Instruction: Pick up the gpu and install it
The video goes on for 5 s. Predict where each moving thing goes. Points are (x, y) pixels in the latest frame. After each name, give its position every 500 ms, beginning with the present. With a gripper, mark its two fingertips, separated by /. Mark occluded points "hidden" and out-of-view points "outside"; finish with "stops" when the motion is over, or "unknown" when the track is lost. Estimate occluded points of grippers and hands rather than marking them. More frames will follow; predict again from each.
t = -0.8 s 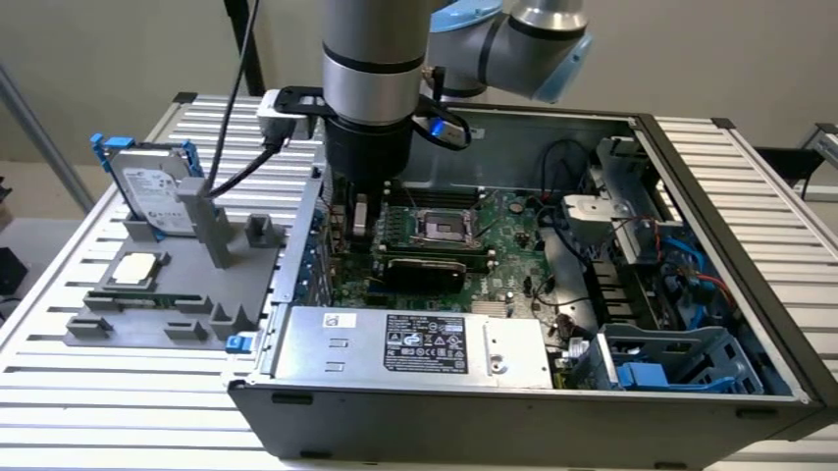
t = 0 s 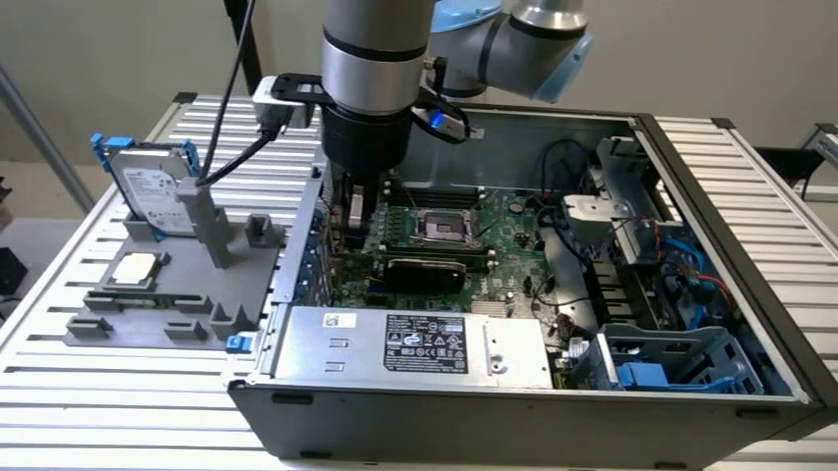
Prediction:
gripper: (355, 243)/(355, 243) (347, 241)/(347, 242) (341, 239)/(341, 240) (337, 237)/(337, 238) (334, 236)/(334, 237) (331, 235)/(331, 236) (331, 235)/(331, 235) (331, 235)/(331, 235) (333, 231)/(333, 231) (340, 232)/(340, 232) (354, 234)/(354, 234)

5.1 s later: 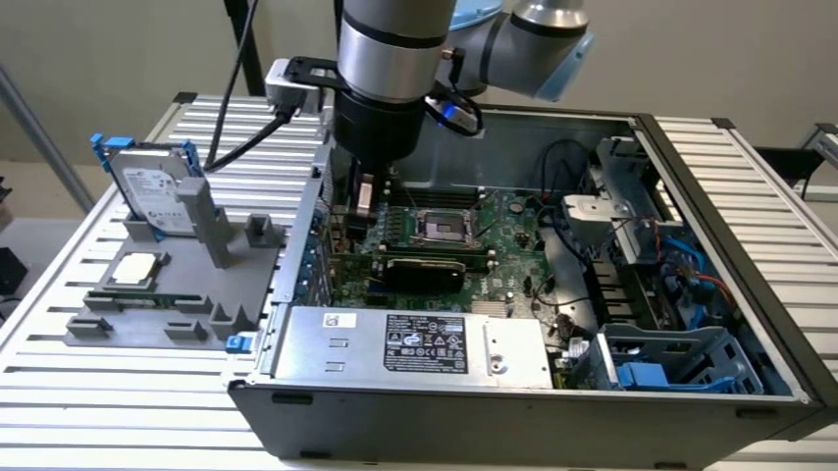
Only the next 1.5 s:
gripper: (357, 234)/(357, 235) (374, 236)/(374, 236) (385, 237)/(385, 237) (385, 237)/(385, 237)

